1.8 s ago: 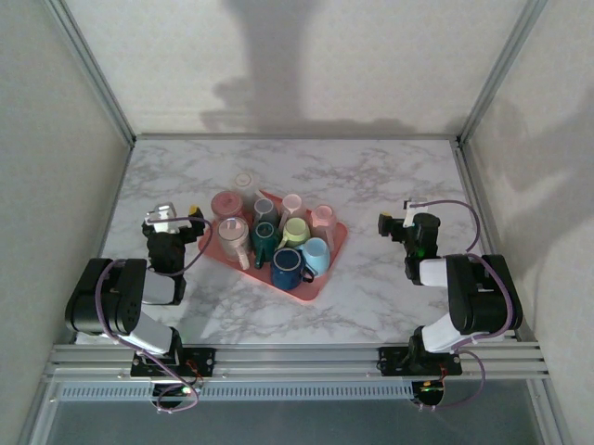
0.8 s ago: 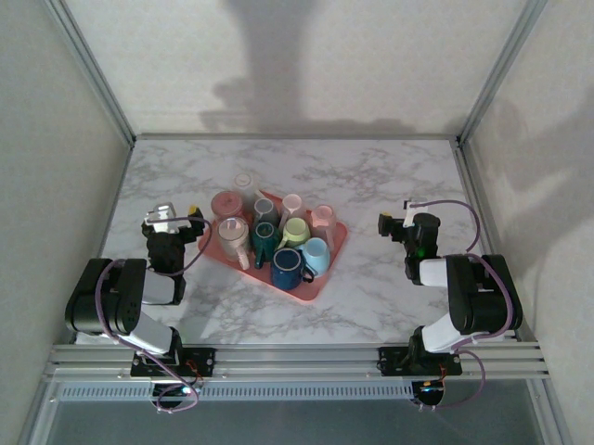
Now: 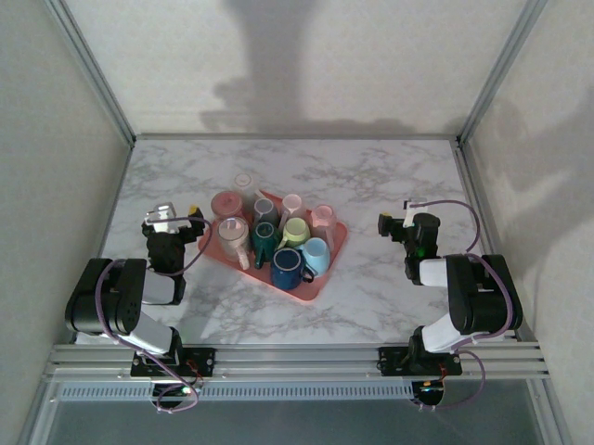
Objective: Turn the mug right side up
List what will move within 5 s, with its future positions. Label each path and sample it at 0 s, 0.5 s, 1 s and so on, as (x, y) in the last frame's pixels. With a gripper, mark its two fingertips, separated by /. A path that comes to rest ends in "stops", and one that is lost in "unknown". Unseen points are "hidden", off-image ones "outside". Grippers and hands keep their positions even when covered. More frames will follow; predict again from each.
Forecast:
robot's left gripper: (159, 214)/(191, 207) (142, 181)/(178, 173) (185, 193)/(213, 187) (215, 225)/(236, 218) (227, 235)/(243, 227) (236, 239)/(251, 231) (236, 239)/(251, 231) (238, 240)/(253, 231) (238, 238)/(254, 230) (238, 238)/(254, 229) (237, 231)/(253, 223)
robot's right gripper: (386, 214)/(417, 216) (400, 185)/(429, 189) (371, 217)/(390, 219) (348, 254)/(359, 247) (335, 239)/(347, 236) (329, 234)/(342, 234) (325, 234)/(337, 234) (329, 235)/(338, 234) (329, 236)/(338, 232) (329, 238)/(335, 234) (332, 239)/(336, 236)

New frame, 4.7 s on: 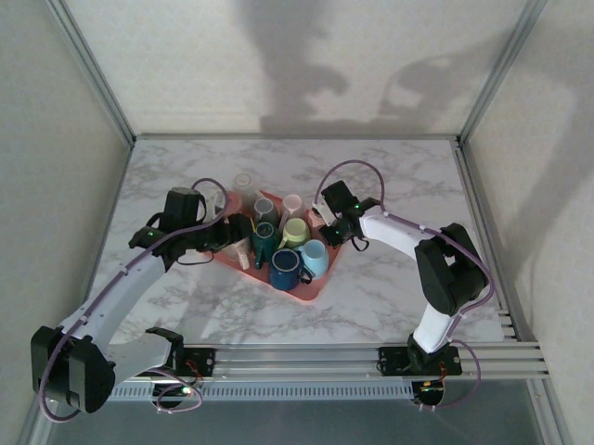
pink faceted mug: (320, 222) (323, 215) (326, 194) (327, 163) (331, 143) (331, 141) (328, 144) (328, 143) (326, 143) (318, 143) (303, 141)
robot's left gripper: (238, 237)/(253, 228) (238, 228)/(252, 220) (260, 211)/(268, 202) (291, 202)/(293, 195) (303, 191)/(301, 184) (310, 185)/(306, 179) (314, 174)/(310, 169) (314, 172)/(313, 170) (313, 171)/(313, 171) (302, 170)/(302, 169) (295, 170)/(296, 169)
robot's right gripper: (329, 237)/(333, 234) (333, 231)/(337, 228) (332, 212)/(337, 210) (325, 186)/(329, 185) (324, 168)/(327, 168) (322, 165)/(324, 166) (318, 168)/(320, 169) (318, 167)/(319, 168) (318, 167)/(319, 169) (324, 164)/(328, 168) (330, 174)/(337, 178)

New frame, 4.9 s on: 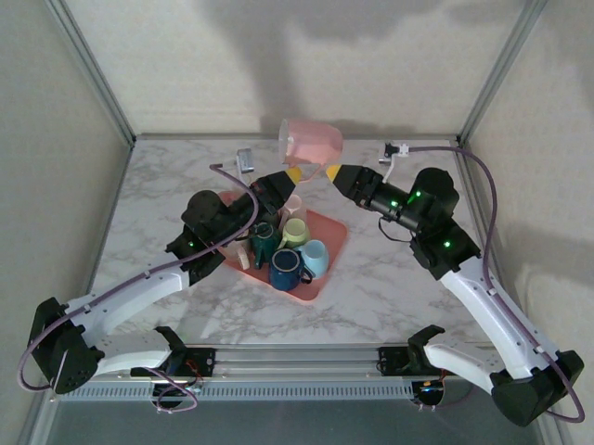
pink faceted mug: (311, 144) (274, 129) (213, 133) (149, 151) (142, 172) (147, 180) stops
robot's left gripper: (297, 170)/(298, 170) (274, 154)/(276, 154) (216, 149)/(219, 148) (152, 168)/(155, 167) (144, 186)/(146, 185) (148, 186)/(150, 184) (147, 189)/(152, 187) (139, 184)/(153, 176) (156, 198)/(171, 188) (203, 212)/(219, 207) (214, 217)/(229, 213)
robot's right gripper: (328, 170)/(335, 175) (338, 187)/(352, 187) (336, 200)/(353, 196) (334, 201)/(351, 198) (332, 203)/(349, 200) (330, 205)/(347, 202) (331, 207)/(348, 204) (333, 207)/(350, 204) (338, 228)/(356, 225) (319, 251)/(339, 255) (310, 247)/(329, 257)

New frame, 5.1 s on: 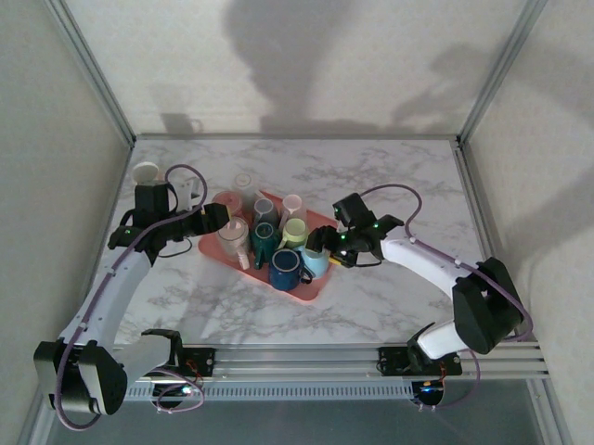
light blue mug: (314, 259) (317, 254) (323, 240) (325, 236) (325, 236) (325, 236) (326, 235) stops
robot's right gripper: (310, 248)/(329, 258) (313, 246)/(333, 253) (326, 225)/(346, 226) (326, 224)/(344, 231) (316, 224)/(332, 240) (319, 227)/(334, 247) (324, 228)/(338, 243) (336, 230)/(354, 238) (341, 237)/(356, 238) (331, 241)/(344, 240) (328, 240)/(339, 239)

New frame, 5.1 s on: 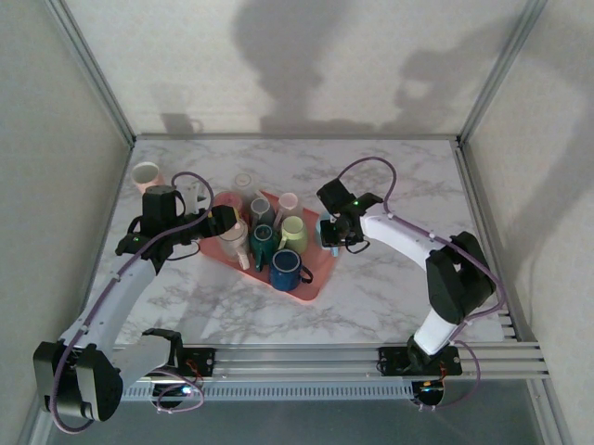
light blue mug: (329, 231) (329, 231) (329, 228) (327, 210) (323, 190) (319, 173) (318, 167) (317, 163) (317, 162) (311, 161) (308, 164)
robot's left gripper: (223, 217)/(237, 214) (224, 217)/(238, 214) (225, 214)/(238, 211) (237, 211)/(247, 206) (256, 201)/(261, 193) (276, 196)/(276, 188) (293, 198)/(291, 189) (315, 193)/(312, 184) (315, 189)/(314, 187) (309, 189)/(308, 187) (303, 192)/(304, 191)
robot's right gripper: (328, 240)/(339, 240) (332, 241)/(338, 240) (334, 238)/(338, 237) (334, 225)/(338, 224) (329, 202)/(333, 202) (318, 187)/(320, 188) (315, 181)/(317, 183) (315, 182)/(316, 183) (317, 180)/(318, 182) (320, 184)/(325, 188) (324, 189)/(333, 192)

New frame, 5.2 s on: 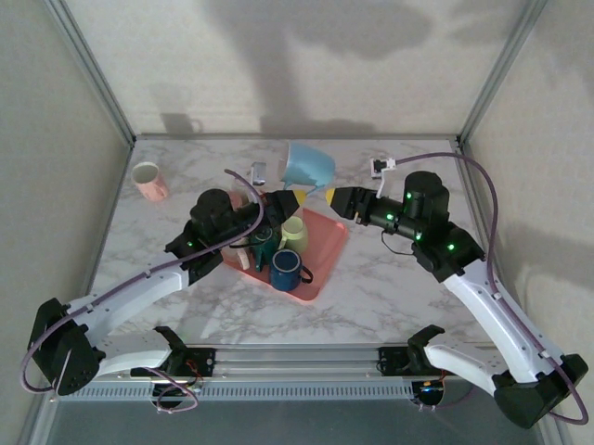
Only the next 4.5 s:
light blue mug: (307, 166) (283, 162) (238, 160) (196, 159) (187, 159) hidden hidden hidden hidden (182, 168)
robot's left gripper: (302, 194)/(303, 193) (282, 190)/(286, 190) (245, 180)/(250, 179) (203, 181)/(207, 180) (191, 176)/(195, 175) (184, 178)/(188, 177) (187, 184)/(191, 183) (185, 181)/(196, 178) (181, 178)/(199, 172) (203, 199)/(219, 196)
robot's right gripper: (328, 194)/(338, 195) (333, 208)/(347, 207) (328, 212)/(342, 210) (323, 209)/(338, 207) (323, 209)/(337, 207) (321, 209)/(334, 207) (317, 209)/(330, 207) (315, 210)/(329, 208) (325, 212)/(342, 209) (330, 237)/(345, 225)

